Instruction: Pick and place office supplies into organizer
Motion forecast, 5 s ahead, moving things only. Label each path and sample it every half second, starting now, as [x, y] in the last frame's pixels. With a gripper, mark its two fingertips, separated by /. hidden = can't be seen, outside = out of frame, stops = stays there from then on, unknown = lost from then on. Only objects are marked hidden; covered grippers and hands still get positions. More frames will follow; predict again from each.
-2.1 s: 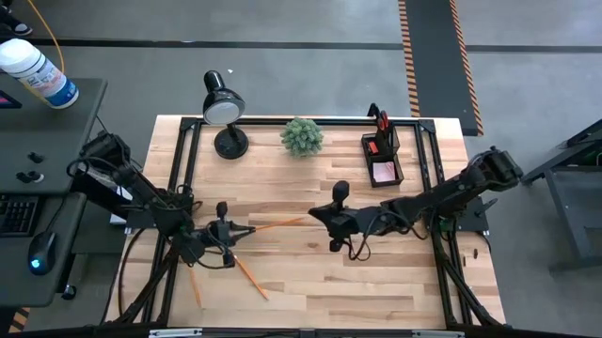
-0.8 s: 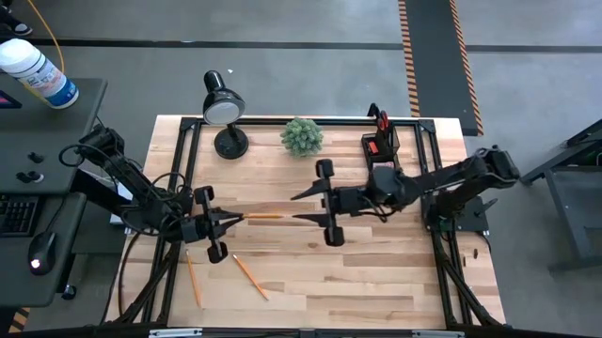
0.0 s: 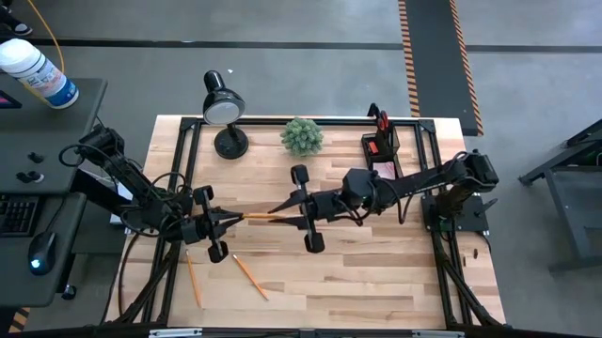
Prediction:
orange pencil: [263, 216] [264, 214] [281, 187] hidden hidden hidden hidden hidden [385, 134] hidden [385, 134]
robot's left gripper: [243, 218]/[243, 218] [243, 216]/[244, 217] [242, 201]/[245, 208] [241, 197]/[245, 204] [236, 188]/[240, 194] [234, 185]/[238, 190] [234, 186]/[238, 191] [234, 186]/[238, 191] [234, 186]/[238, 191] [234, 186]/[238, 191] [244, 231]/[245, 236]
robot's right gripper: [269, 220]/[268, 214] [268, 216]/[268, 214] [279, 184]/[279, 183] [337, 112]/[338, 111] [371, 100]/[372, 99] [392, 96]/[393, 96] [394, 117]/[395, 117] [395, 130]/[396, 130] [384, 123]/[390, 123] [353, 122]/[360, 115] [341, 175]/[344, 166]

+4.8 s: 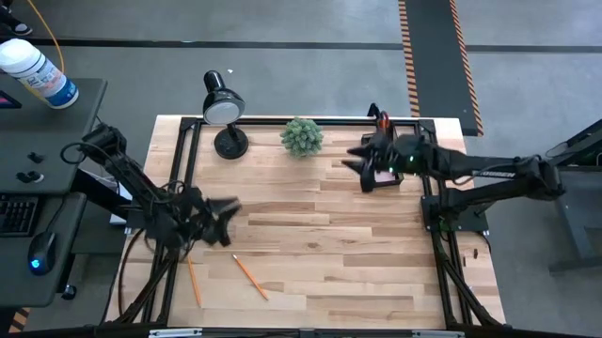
orange pencil: [250, 277] [250, 277] [250, 277] [250, 277] [250, 277] [250, 277] [250, 277] [250, 277] [253, 278] [277, 264] [300, 261]
robot's left gripper: [238, 201]/[241, 206] [249, 247]/[246, 252] [237, 259]/[232, 262] [235, 260]/[230, 264] [235, 250]/[231, 255] [233, 251]/[229, 255] [234, 252]/[230, 257] [237, 256]/[232, 261] [236, 262]/[235, 262] [258, 253]/[258, 254] [278, 244]/[278, 244]
robot's right gripper: [341, 160]/[344, 151] [339, 190]/[342, 180] [331, 220]/[332, 210] [324, 225]/[324, 214] [324, 224]/[324, 214] [323, 223]/[324, 214] [323, 222]/[324, 212] [323, 222]/[324, 212] [323, 222]/[323, 212] [322, 222]/[322, 213] [322, 226]/[320, 215]

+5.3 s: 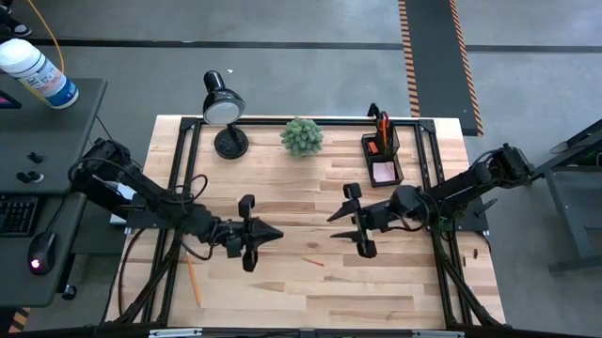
orange pencil: [313, 262] [350, 293] [353, 300] stops
robot's left gripper: [284, 234]/[284, 234] [290, 221]/[290, 222] [287, 225]/[287, 225] [287, 231]/[287, 231] [288, 227]/[288, 227] [291, 223]/[291, 223] [290, 232]/[290, 232] stops
robot's right gripper: [329, 236]/[326, 222] [321, 237]/[318, 223] [347, 275]/[342, 265] [362, 293]/[361, 284] [378, 305]/[377, 300] [384, 304]/[384, 301] [379, 301]/[379, 296] [382, 298]/[382, 293] [384, 299]/[383, 294] [381, 303]/[381, 298] [380, 299]/[379, 293]

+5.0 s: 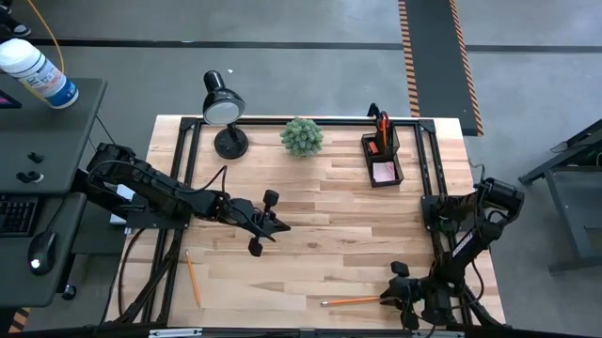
orange pencil: [351, 300] [351, 300] [350, 280] [350, 259] [353, 242] stops
robot's right gripper: [380, 299]/[379, 293] [376, 295]/[376, 290] [372, 294]/[372, 292] [359, 277]/[359, 277] [358, 264]/[358, 264] [383, 241]/[383, 241] [384, 258]/[384, 258] [381, 264]/[383, 259] [383, 264]/[385, 256] [374, 265]/[376, 257] [377, 269]/[379, 262]

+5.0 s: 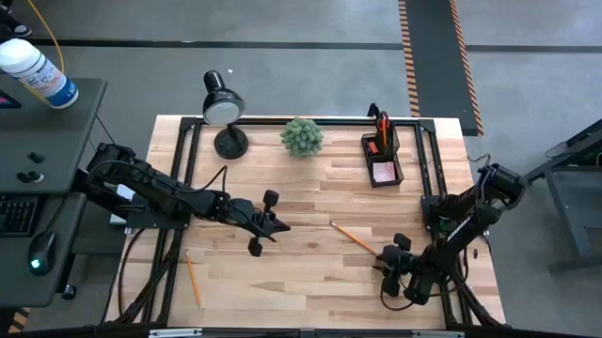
robot's left gripper: [290, 229]/[290, 229] [290, 229]/[290, 229] [290, 229]/[290, 229] [290, 229]/[290, 229] [290, 229]/[290, 229] [290, 229]/[290, 229] [290, 229]/[290, 229] [290, 229]/[290, 229] [290, 229]/[290, 229] [296, 232]/[296, 232] [316, 253]/[316, 253]
robot's right gripper: [377, 269]/[379, 262] [385, 268]/[387, 261] [382, 259]/[384, 254] [377, 254]/[380, 247] [372, 251]/[375, 245] [364, 251]/[365, 250] [357, 247]/[357, 247] [359, 253]/[360, 251] [358, 258]/[359, 254] [354, 257]/[355, 253] [346, 264]/[346, 260]

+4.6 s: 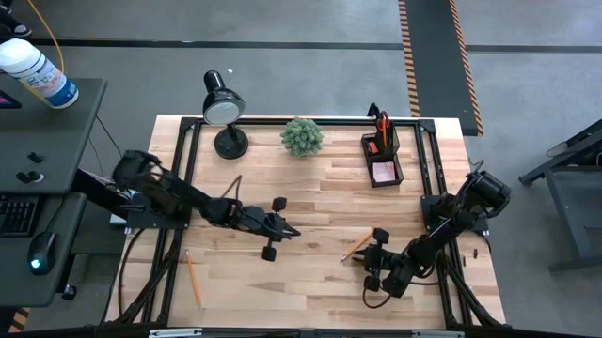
orange pencil: [360, 244] [360, 244] [360, 244] [360, 244] [360, 244] [360, 244] [360, 244] [360, 244] [362, 240] [365, 235] [367, 232]
robot's left gripper: [300, 235]/[300, 235] [317, 254]/[317, 254] [315, 252]/[315, 252] [311, 252]/[311, 252] stops
robot's right gripper: [353, 258]/[353, 254] [345, 263]/[345, 259] [341, 275]/[340, 270] [344, 264]/[343, 257] [344, 263]/[342, 255] [343, 264]/[341, 256] [344, 264]/[343, 260] [344, 261]/[344, 261] [347, 250]/[347, 250] [348, 243]/[348, 243] [357, 226]/[357, 226]

